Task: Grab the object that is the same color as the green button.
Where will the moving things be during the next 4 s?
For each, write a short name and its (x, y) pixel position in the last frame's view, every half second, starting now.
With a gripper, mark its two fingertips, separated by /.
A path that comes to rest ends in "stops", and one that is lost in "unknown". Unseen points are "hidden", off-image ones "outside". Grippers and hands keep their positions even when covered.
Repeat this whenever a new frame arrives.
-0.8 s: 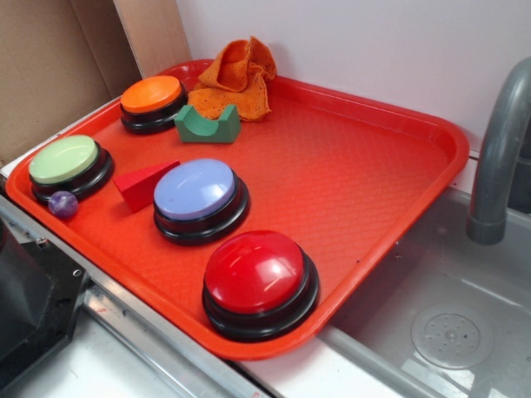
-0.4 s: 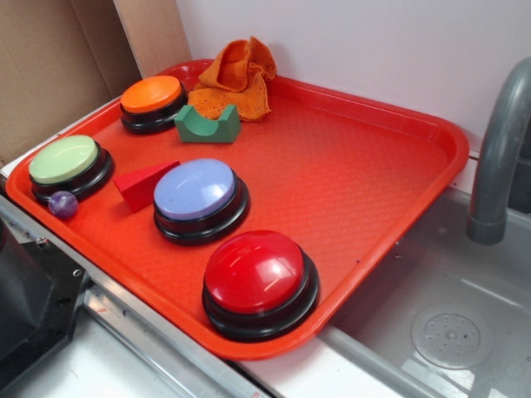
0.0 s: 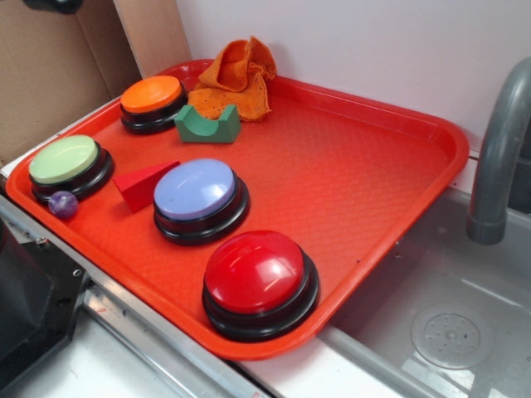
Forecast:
green arch block: (207, 126) (207, 126) (207, 126) (208, 126) (208, 126) (209, 126) (207, 125) (197, 112) (191, 66)
robot's right gripper: outside/(65, 6) (78, 40)/(145, 42) (115, 87)/(177, 79) (134, 113)/(191, 103) (155, 131)/(203, 122) (173, 132)/(200, 127) (171, 133)/(196, 128) (164, 118)/(188, 115) (161, 57)/(187, 57)

